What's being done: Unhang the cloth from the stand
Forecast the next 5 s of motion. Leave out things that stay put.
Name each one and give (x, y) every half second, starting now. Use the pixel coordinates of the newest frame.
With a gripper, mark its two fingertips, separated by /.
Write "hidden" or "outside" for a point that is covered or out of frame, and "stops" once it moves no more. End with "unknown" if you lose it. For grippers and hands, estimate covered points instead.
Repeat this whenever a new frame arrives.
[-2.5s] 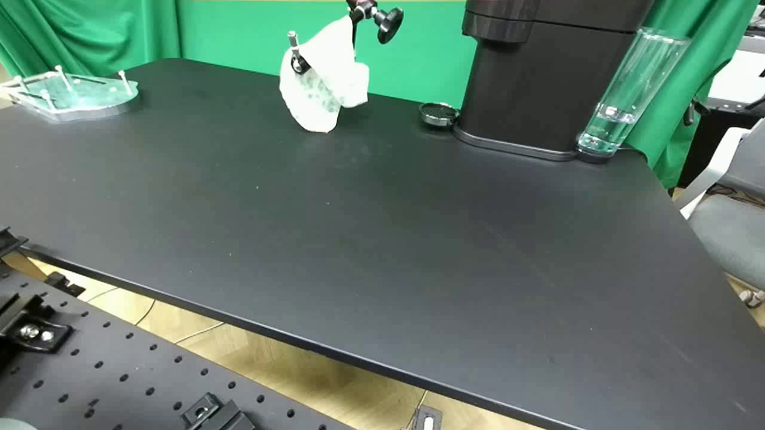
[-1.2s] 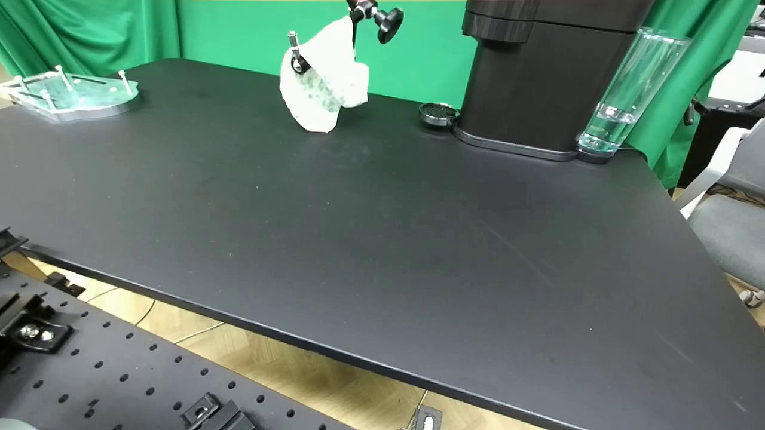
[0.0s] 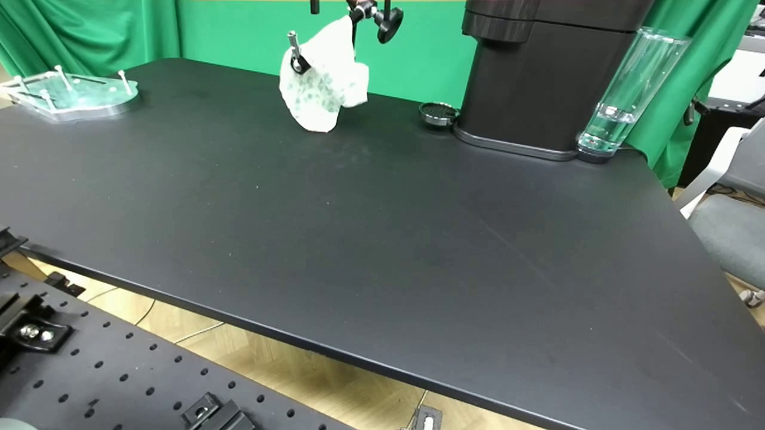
gripper: (384, 21)/(320, 16) (381, 32)/(322, 33) (368, 45)/(328, 53) (356, 38)/(336, 53) (351, 33)/(328, 51) (355, 41)/(328, 54) (335, 62)/(325, 66) (327, 66)/(327, 66) (336, 60)/(320, 63) (339, 48)/(300, 56) (338, 54)/(297, 65)

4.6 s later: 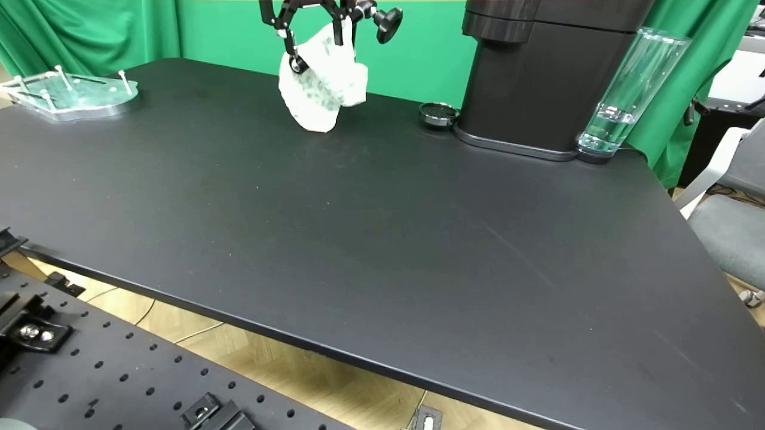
gripper: (337, 47)/(295, 56) (340, 54)/(299, 67) (343, 52)/(308, 69) (337, 68)/(320, 75) (332, 73)/(330, 74) (338, 63)/(331, 65) (345, 17)/(311, 24) (346, 11)/(292, 15) (352, 16)/(301, 21) (342, 51)/(301, 54) (323, 52)/(307, 53)

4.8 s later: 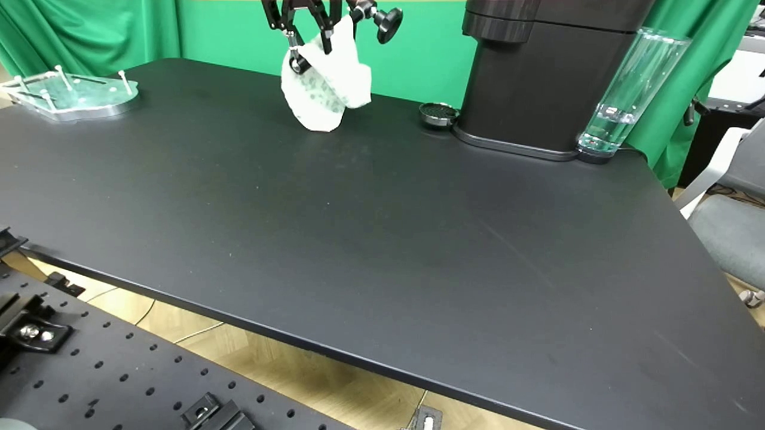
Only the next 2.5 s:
white cloth: (325, 75) (325, 72) (327, 72) (339, 95) (351, 118) (357, 130)
gripper: (328, 53)/(303, 54) (322, 53)/(318, 53) (332, 52)/(329, 53) (365, 54)/(363, 54) (361, 99)/(358, 100) (348, 123)/(333, 127)

